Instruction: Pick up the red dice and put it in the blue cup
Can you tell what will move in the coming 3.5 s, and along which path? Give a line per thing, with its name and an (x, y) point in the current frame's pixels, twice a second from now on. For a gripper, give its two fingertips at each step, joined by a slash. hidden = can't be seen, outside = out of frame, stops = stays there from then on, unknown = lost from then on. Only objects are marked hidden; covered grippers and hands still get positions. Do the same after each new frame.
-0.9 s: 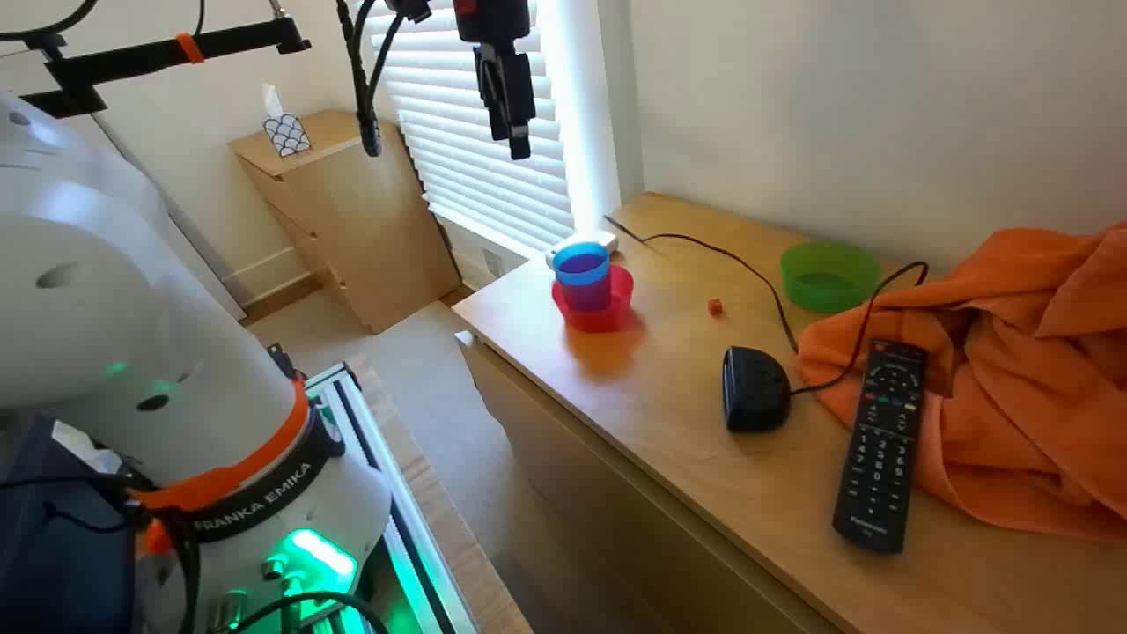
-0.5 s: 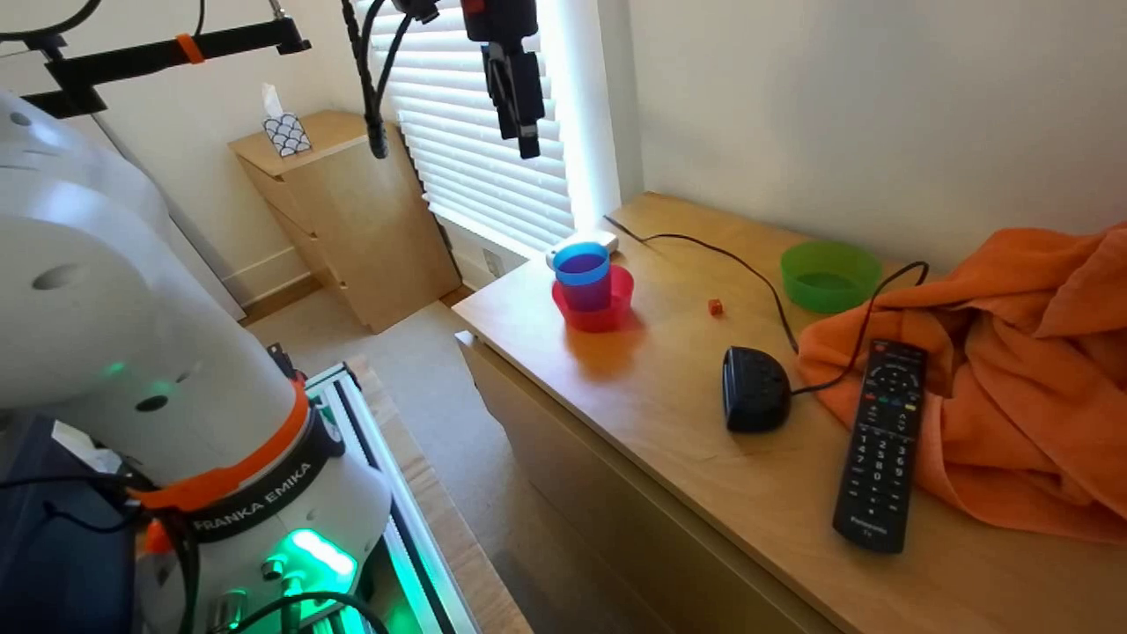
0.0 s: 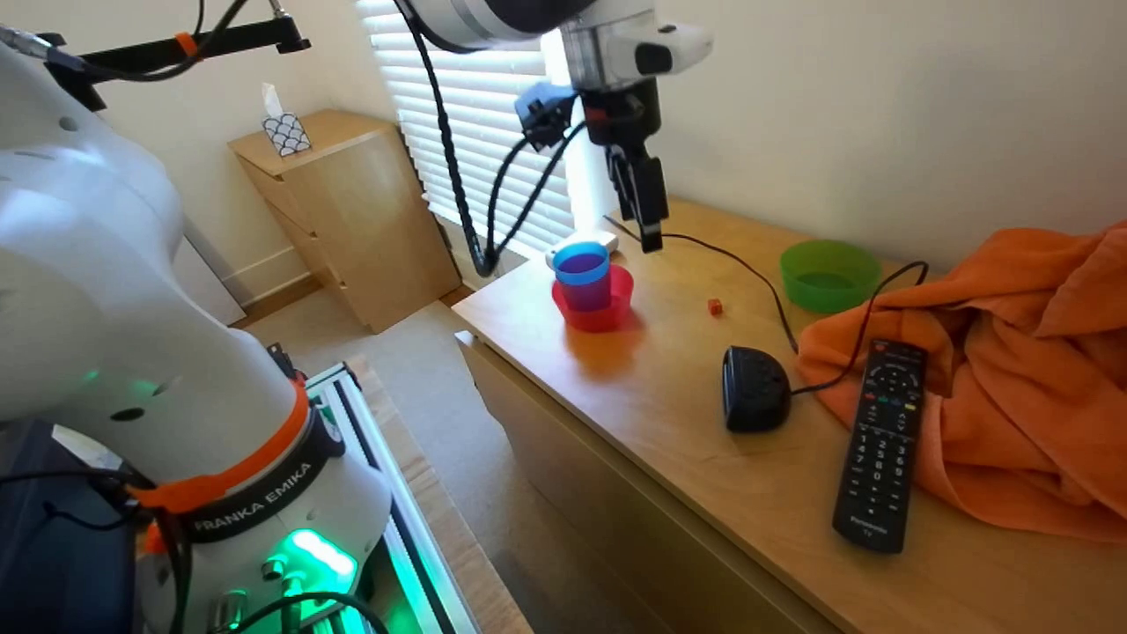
gripper: (653, 249)/(631, 221) (703, 333)/(689, 295) (714, 321)/(705, 288) (715, 313)/(710, 299) (708, 275)/(705, 268) (633, 204)/(628, 199) (567, 214)/(563, 208) (571, 248)/(567, 241)

